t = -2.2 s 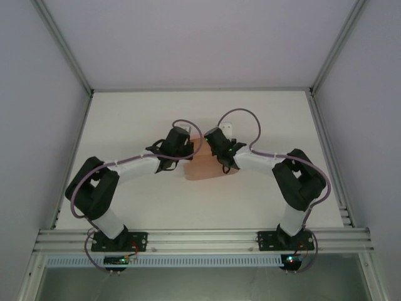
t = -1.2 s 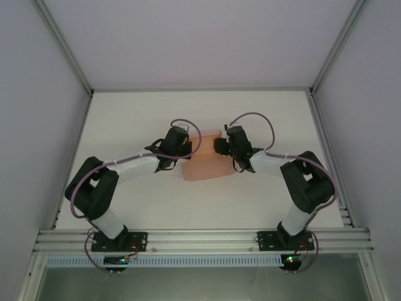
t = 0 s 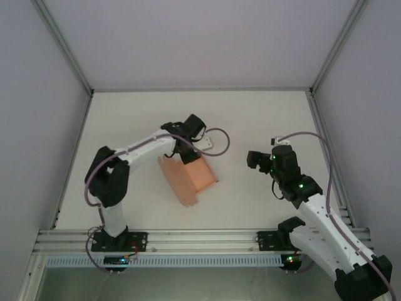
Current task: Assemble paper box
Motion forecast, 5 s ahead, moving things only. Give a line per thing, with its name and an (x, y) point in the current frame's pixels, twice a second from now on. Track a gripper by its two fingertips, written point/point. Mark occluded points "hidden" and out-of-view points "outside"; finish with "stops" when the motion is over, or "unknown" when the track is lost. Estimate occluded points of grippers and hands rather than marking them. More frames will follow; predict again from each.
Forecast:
salmon-pink paper box: (189, 176) (194, 174) (199, 172) (199, 172) (197, 160) (198, 153) (203, 155) (208, 157) (208, 157) (207, 154) (208, 139)
robot's left gripper: (192, 152)/(193, 153) (203, 155)/(203, 156) (207, 141)/(209, 162) (159, 104)/(182, 114) (122, 146)/(145, 143) (127, 145)/(149, 142) (146, 141)/(165, 144) (175, 129)/(190, 143) (188, 139)/(191, 143) (189, 140)/(189, 140) (189, 125)/(190, 125)
robot's right gripper: (252, 151)/(275, 154) (256, 157)/(277, 161) (254, 157)/(275, 160) (211, 155)/(226, 145) (202, 152)/(205, 150) (222, 163)/(225, 163) (221, 159)/(238, 158) (220, 148)/(234, 130) (225, 147)/(229, 136) (229, 143)/(229, 143) (224, 128)/(224, 128)

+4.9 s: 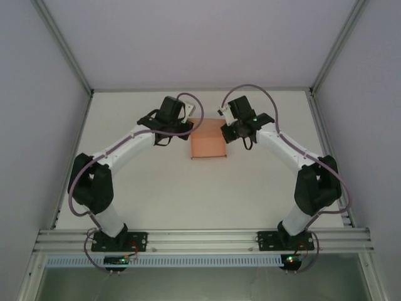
salmon-pink paper box: (208, 139) (206, 138) (206, 139) (205, 146) (204, 151) (202, 151) (203, 153) (203, 154) (204, 156) (203, 155) (202, 152)
robot's left gripper: (189, 125)/(189, 125) (189, 124)/(190, 124) (193, 125)/(193, 125) (194, 136)/(194, 136) (191, 147)/(196, 147) (174, 150)/(194, 150) (175, 133)/(194, 129) (183, 149)/(194, 145) (187, 150)/(195, 147) (186, 149)/(191, 146) (185, 149)/(188, 146)
robot's right gripper: (225, 129)/(225, 129) (218, 129)/(219, 129) (220, 132)/(220, 132) (222, 143)/(222, 143) (221, 147)/(221, 147) (219, 150)/(219, 150) (219, 151)/(219, 151) (216, 162)/(221, 160) (221, 173)/(239, 168) (228, 162)/(247, 163) (208, 143)/(220, 149)

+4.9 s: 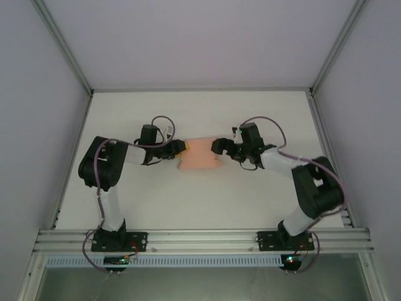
salmon-pink paper box: (200, 153) (207, 151) (215, 149) (222, 149) (228, 151) (224, 150) (208, 153) (202, 165) (202, 163) stops
robot's left gripper: (185, 149)/(188, 146) (184, 148)/(188, 145) (186, 138)/(198, 136) (208, 143)/(219, 166) (211, 143)/(217, 158) (209, 146)/(213, 156) (189, 152)/(192, 162) (190, 159)/(192, 167) (191, 158)/(193, 166) stops
robot's right gripper: (212, 146)/(226, 151) (205, 141)/(211, 146) (210, 139)/(214, 143) (238, 138)/(241, 145) (238, 141)/(241, 150) (240, 134)/(249, 151) (243, 134)/(264, 128) (223, 151)/(238, 137) (218, 147)/(224, 140) (217, 147)/(217, 147) (216, 145)/(216, 145)

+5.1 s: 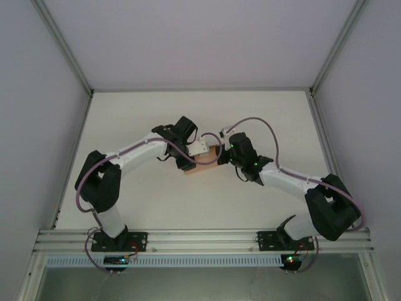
robot's left gripper: (190, 155)/(193, 163) (191, 147)/(198, 165) (176, 143)/(186, 155) (179, 150)/(180, 151) (180, 149)/(181, 149) (180, 149)/(180, 149) (179, 149)/(179, 149) (180, 149)/(181, 149) (182, 149)/(182, 149) stops

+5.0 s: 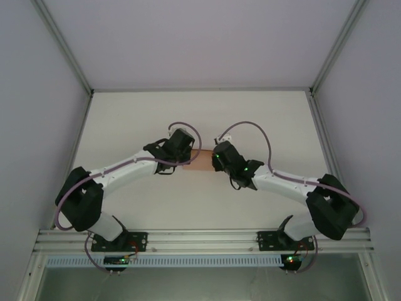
salmon-pink paper box: (201, 160) (204, 160) (206, 162) (205, 163) (205, 163) (206, 163) (205, 162) (203, 162) (203, 162) (206, 153) (206, 156)
robot's left gripper: (182, 151)/(183, 151) (186, 152)/(186, 152) (185, 152)/(189, 153) (176, 156)/(196, 165) (175, 152)/(190, 152) (187, 160)/(189, 159) (185, 157)/(188, 156) (160, 137)/(181, 135) (127, 158)/(148, 151) stops
robot's right gripper: (215, 153)/(218, 152) (217, 143)/(229, 140) (221, 149)/(229, 149) (221, 151)/(228, 151) (221, 151)/(227, 151) (222, 154)/(223, 154) (221, 153)/(222, 153) (206, 140)/(223, 131) (201, 166)/(204, 145) (205, 156)/(206, 144) (211, 173)/(210, 152)

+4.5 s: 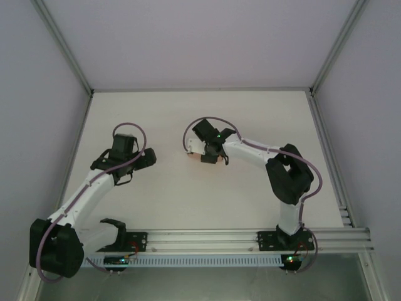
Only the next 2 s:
salmon-pink paper box: (206, 153) (206, 156) (206, 160) stops
robot's left gripper: (128, 160)/(149, 154) (128, 160)/(149, 154) (113, 152)/(135, 145) (109, 150)/(131, 147) (107, 145)/(129, 142)
robot's right gripper: (205, 155)/(207, 144) (211, 173)/(210, 152) (230, 157)/(244, 138) (266, 147)/(288, 147) (264, 141)/(285, 141)

